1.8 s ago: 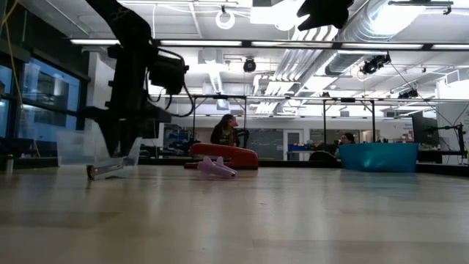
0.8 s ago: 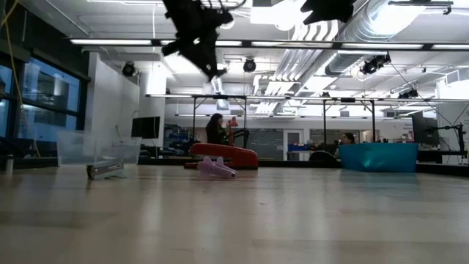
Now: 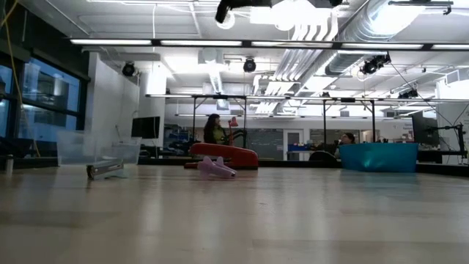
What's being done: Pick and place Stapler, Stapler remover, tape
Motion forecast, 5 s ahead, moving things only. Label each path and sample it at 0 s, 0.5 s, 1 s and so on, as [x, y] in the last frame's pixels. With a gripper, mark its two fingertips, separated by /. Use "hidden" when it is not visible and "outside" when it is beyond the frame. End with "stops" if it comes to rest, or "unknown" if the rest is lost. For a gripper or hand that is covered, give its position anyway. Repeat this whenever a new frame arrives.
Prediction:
small dark staple remover: hidden hidden hidden hidden hidden hidden hidden hidden [358, 114] [374, 138] [377, 142]
robot's left gripper: [266, 2]/outside outside outside outside outside outside [244, 17]/[252, 7] [215, 36]/[222, 31] [203, 47]/[209, 45] [196, 56]/[202, 55] [196, 61]/[201, 59]
robot's right gripper: outside outside outside outside outside outside [299, 11]/[300, 15] [325, 60]/[329, 62] [352, 104]/[357, 105] [369, 132]/[375, 133] [371, 131]/[378, 132]

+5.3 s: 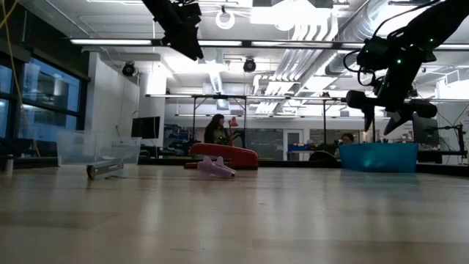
robot's left gripper: [197, 60]/[202, 58] [193, 64]/[198, 62] [162, 78]/[170, 72] [143, 75]/[155, 70] [118, 88]/[133, 85] [78, 109]/[103, 110] [87, 134]/[123, 129] [92, 151]/[128, 145] [84, 176]/[119, 175] [90, 176]/[102, 176] [105, 170]/[109, 170]
robot's right gripper: [366, 130]/[383, 133] [356, 116]/[375, 122] [341, 78]/[353, 89] [330, 47]/[336, 62] [330, 26]/[333, 41] [332, 23]/[334, 38] [333, 26]/[334, 42] stops

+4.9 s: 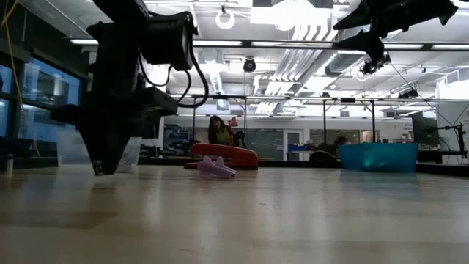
robot's left gripper: [101, 172]/[105, 172] [150, 147]/[154, 146] [233, 66]/[236, 64] [262, 19]/[264, 17] outside outside outside stops
robot's right gripper: [333, 28]/[335, 44] [334, 27]/[335, 43] [338, 9]/[332, 28] outside/[317, 5] outside/[295, 1] outside outside outside outside outside outside

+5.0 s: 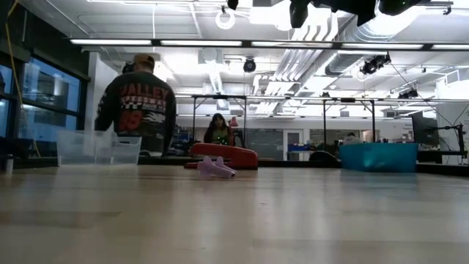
small silver stapler: hidden hidden hidden hidden hidden [276, 12] [291, 39] [316, 83] [344, 122] [363, 141] hidden
robot's left gripper: outside outside outside outside outside [266, 13]/outside [229, 10]/[245, 7] [212, 24]/[226, 29] [211, 44]/[223, 46] [206, 50]/[217, 53] [206, 50]/[217, 53]
robot's right gripper: outside outside outside outside outside outside [278, 42]/[278, 44] [311, 88]/[313, 89] [341, 106]/[344, 106] [366, 132]/[369, 132] [367, 145]/[372, 144]

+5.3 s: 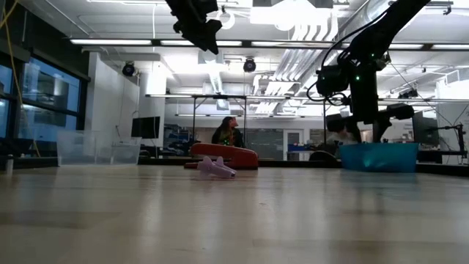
robot's left gripper: [207, 50]/[217, 53] [204, 55]/[213, 59] [214, 64]/[215, 57] [207, 87]/[202, 78] [210, 125]/[195, 117] [215, 148]/[199, 146] [220, 146]/[197, 149] [223, 152]/[194, 156] [224, 170]/[195, 175] [217, 172]/[202, 176] [204, 169]/[199, 170]
robot's right gripper: [364, 146]/[375, 145] [356, 137]/[371, 135] [335, 111]/[347, 113] [327, 97]/[336, 101] [324, 90]/[332, 95] [322, 89]/[330, 94] stops

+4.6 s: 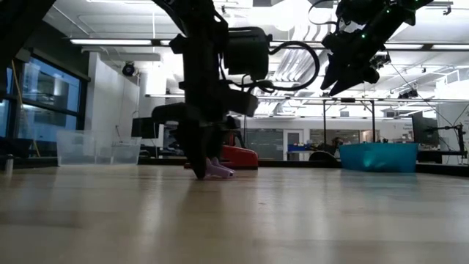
purple staple remover: [214, 168] [215, 158] [260, 87] hidden hidden hidden hidden hidden hidden hidden hidden
robot's left gripper: [213, 172]/[201, 175] [209, 163]/[204, 164] [252, 101]/[252, 102] [293, 14]/[296, 12] outside outside outside outside outside outside outside
robot's right gripper: [322, 89]/[329, 94] [321, 88]/[328, 93] [331, 42]/[331, 52] outside outside outside outside outside stops

